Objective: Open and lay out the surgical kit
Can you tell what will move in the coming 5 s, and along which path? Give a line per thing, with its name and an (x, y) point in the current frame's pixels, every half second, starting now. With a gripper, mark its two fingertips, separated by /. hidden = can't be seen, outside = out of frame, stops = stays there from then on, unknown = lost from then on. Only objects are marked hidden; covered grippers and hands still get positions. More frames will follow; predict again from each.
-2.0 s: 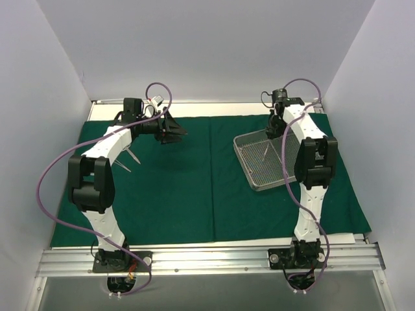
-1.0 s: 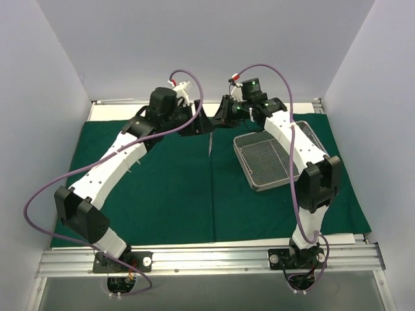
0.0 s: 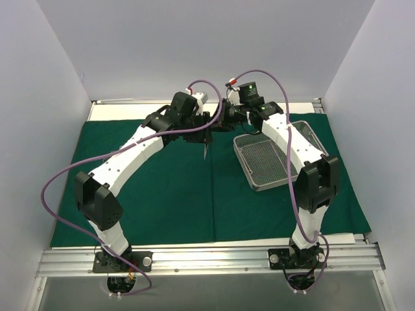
steel ring-handled scissors: (206, 141) (201, 140) (186, 135) (155, 133) (144, 141) stops
left gripper: (212, 137)/(208, 141) (205, 136)/(201, 139) (188, 133)/(185, 135) (158, 132)/(155, 133) (144, 139)/(142, 140) (144, 141)/(141, 142) (144, 143)/(141, 144) (147, 142)/(141, 144) (151, 138)/(141, 142) (155, 135)/(140, 140) (158, 135)/(143, 141)
right gripper: (208, 126)/(211, 130) (204, 123)/(216, 130) (215, 118)/(235, 128) (234, 121)/(255, 133) (244, 122)/(265, 135) (246, 123)/(267, 136) (248, 124)/(268, 137) (249, 130)/(267, 142) (251, 142)/(265, 150) (252, 154)/(263, 157) (248, 158)/(255, 161)

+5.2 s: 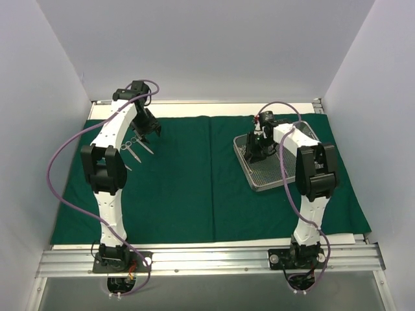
long steel tweezers: (246, 161) (246, 161) (251, 157) (245, 146) (210, 137) (201, 134) (202, 133) (202, 134) (179, 139) (134, 152) (112, 172)
left gripper: (160, 135)/(145, 142) (158, 134)/(144, 142) (161, 135)/(148, 144) (175, 135)/(164, 143) (199, 133)/(192, 140) (203, 135)/(198, 140) (204, 134)/(200, 138) (206, 133)/(204, 135) (183, 138)/(180, 141) (136, 151)/(133, 153) (113, 171)/(111, 172)
right gripper: (246, 159)/(251, 163) (244, 161)/(248, 163) (249, 154)/(251, 155) (243, 140)/(245, 142) (207, 130)/(209, 133) (200, 127)/(201, 129) (201, 124)/(202, 127) (200, 125)/(201, 128) (207, 129)/(216, 134) (225, 134)/(243, 138) (237, 134)/(256, 137)

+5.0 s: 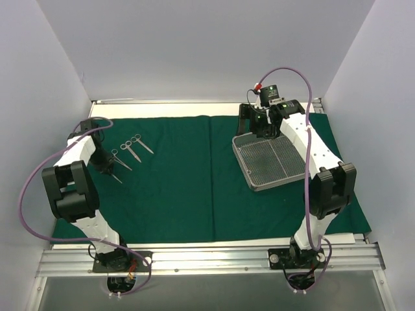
left gripper: (112, 172)/(110, 173) (111, 169)/(108, 171) (111, 173)/(108, 174) (111, 169)/(104, 174) (111, 166)/(100, 174) (111, 162)/(97, 174) (118, 163)/(105, 175) (131, 162)/(118, 174) (138, 159)/(126, 167) stops
right gripper: (237, 134)/(257, 137) (243, 133)/(263, 137) (243, 135)/(263, 138) (243, 141)/(262, 144) (244, 147)/(262, 150) (244, 153)/(261, 156) (244, 155)/(251, 159) (242, 157)/(246, 161) (243, 156)/(246, 158) (243, 149)/(247, 152) (238, 149)/(242, 152)

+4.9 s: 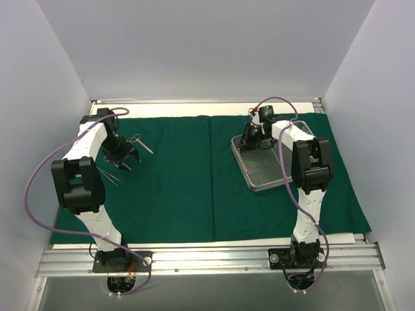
shorter steel tweezers: (244, 159) (245, 158) (253, 153) (253, 154) (253, 154) (252, 154) (239, 148) (203, 134) (189, 141) (186, 147) (184, 150)
left gripper: (139, 159)/(126, 169) (140, 159)/(128, 169) (143, 157)/(132, 167) (149, 155)/(137, 164) (153, 156)/(140, 165) (157, 157)/(144, 165) (166, 152)/(155, 161) (180, 139)/(171, 149) (181, 139)/(173, 148) (177, 140)/(170, 147) (180, 140)/(174, 146)
right gripper: (237, 148)/(241, 151) (242, 153)/(245, 155) (248, 149)/(253, 151) (245, 150)/(255, 153) (245, 153)/(253, 157) (247, 156)/(252, 159) (236, 149)/(239, 152) (201, 134)/(203, 137) (187, 142)/(189, 144) (184, 149)/(186, 151) (182, 152)/(183, 154)

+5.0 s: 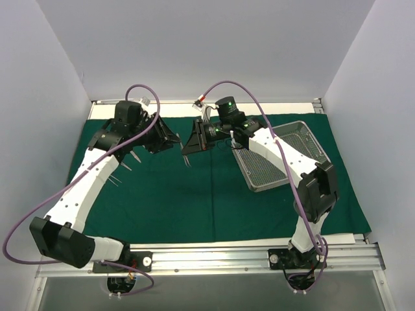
shorter steel tweezers: (184, 150) (184, 150) (153, 162) (122, 174) (101, 183) stops
left gripper: (180, 140)/(174, 146) (182, 141)/(179, 144) (150, 154)/(148, 157) (119, 167)/(117, 170) (98, 177)/(95, 178) (97, 177)/(94, 178) (96, 177)/(93, 178) (97, 176)/(91, 179) (98, 176)/(89, 180) (94, 163)/(79, 177) (140, 148)/(124, 159)
right gripper: (182, 152)/(184, 154) (181, 152)/(183, 154) (194, 153)/(202, 155) (207, 155)/(221, 157) (217, 157)/(235, 158) (219, 156)/(237, 158) (221, 155)/(239, 158) (222, 155)/(240, 159) (222, 155)/(240, 159) (222, 154)/(240, 158) (233, 150)/(254, 153)

